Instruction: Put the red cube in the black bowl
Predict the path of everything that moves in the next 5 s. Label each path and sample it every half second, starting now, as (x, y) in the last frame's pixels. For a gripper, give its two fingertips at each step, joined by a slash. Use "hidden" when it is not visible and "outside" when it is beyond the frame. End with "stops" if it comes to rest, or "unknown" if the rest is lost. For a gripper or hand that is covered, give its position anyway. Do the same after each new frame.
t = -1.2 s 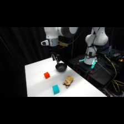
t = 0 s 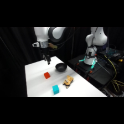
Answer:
red cube: (47, 75) (47, 75) (47, 75) (47, 75) (47, 75) (47, 75) (48, 71) (51, 64) (55, 62) (59, 62) (61, 63)
gripper: (46, 61)/(49, 64) (44, 64)/(47, 68) (44, 68)/(46, 72) (45, 71)/(47, 75) (47, 74)/(49, 78) (47, 75)/(48, 77) (48, 71)/(49, 73) (51, 64)/(52, 66) (56, 62)/(57, 64) (59, 62)/(60, 64) (61, 63)/(62, 65)

